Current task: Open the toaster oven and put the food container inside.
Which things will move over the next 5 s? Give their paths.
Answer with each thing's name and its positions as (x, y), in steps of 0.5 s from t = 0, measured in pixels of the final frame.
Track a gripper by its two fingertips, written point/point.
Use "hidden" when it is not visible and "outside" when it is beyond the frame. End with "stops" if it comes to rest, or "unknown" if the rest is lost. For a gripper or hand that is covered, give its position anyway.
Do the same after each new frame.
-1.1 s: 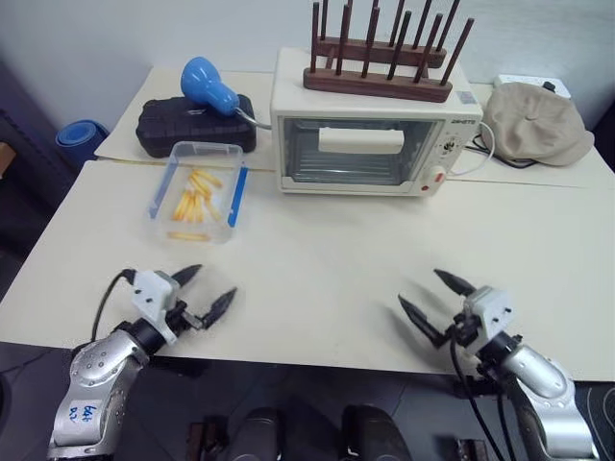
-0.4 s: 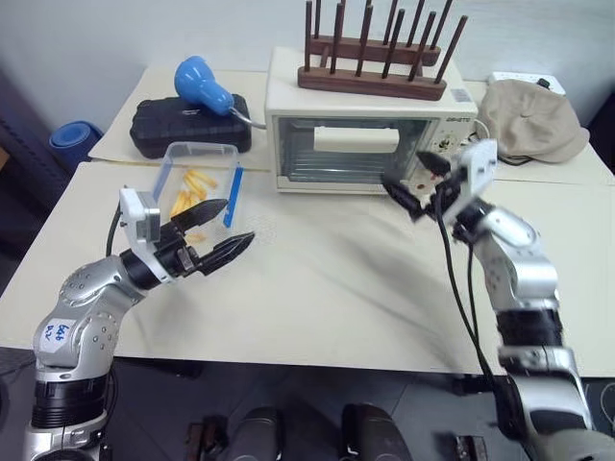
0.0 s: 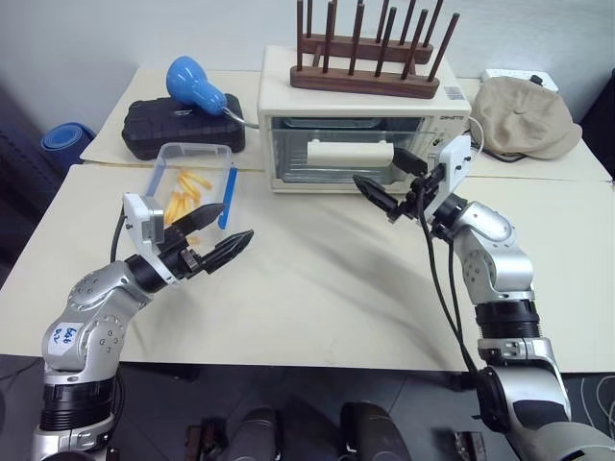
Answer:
clear food container with blue clips and fries: (189, 193) (190, 195) (206, 187) (195, 193) (202, 192) (199, 192) (211, 191) (259, 193) (306, 195) (342, 198) (337, 201)
glass toaster oven door with white handle: (346, 158) (349, 180) (363, 221) (347, 227) (353, 228) (349, 228) (349, 228) (350, 228) (352, 228) (350, 228) (342, 226)
left gripper: (224, 205)/(254, 230) (234, 147)/(253, 158) (302, 203)/(306, 206) (270, 249)/(282, 255) (141, 264)/(174, 270) (200, 221)/(202, 227) (188, 208)/(189, 215) (225, 201)/(226, 208) (262, 193)/(263, 201) (287, 180)/(288, 188) (276, 171)/(279, 176)
right gripper: (353, 176)/(388, 149) (355, 210)/(388, 178) (406, 284)/(438, 257) (423, 281)/(457, 248) (374, 257)/(399, 212) (369, 253)/(393, 209) (364, 253)/(390, 208) (377, 260)/(407, 219) (390, 268)/(423, 230) (398, 276)/(433, 241) (387, 279)/(410, 250)

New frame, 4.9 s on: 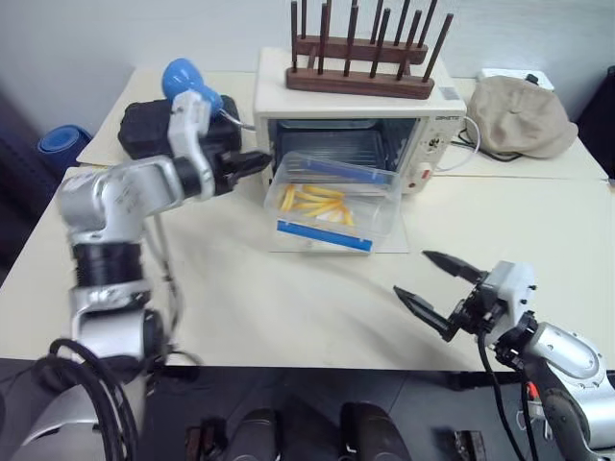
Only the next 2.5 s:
clear food container with blue clips and fries: (333, 202) (351, 199) (342, 158) stops
glass toaster oven door with white handle: (339, 226) (352, 227) (344, 226) (340, 219) (346, 187) (347, 152)
left gripper: (268, 153)/(272, 158) (306, 244)/(308, 248) (309, 188)/(314, 193) (284, 191)/(294, 204) (252, 202)/(267, 232) (229, 218)/(246, 256)
right gripper: (393, 286)/(422, 252) (360, 250)/(364, 246) (357, 197)/(361, 193) (376, 197)/(380, 193) (389, 185)/(394, 179) (404, 173)/(408, 165)

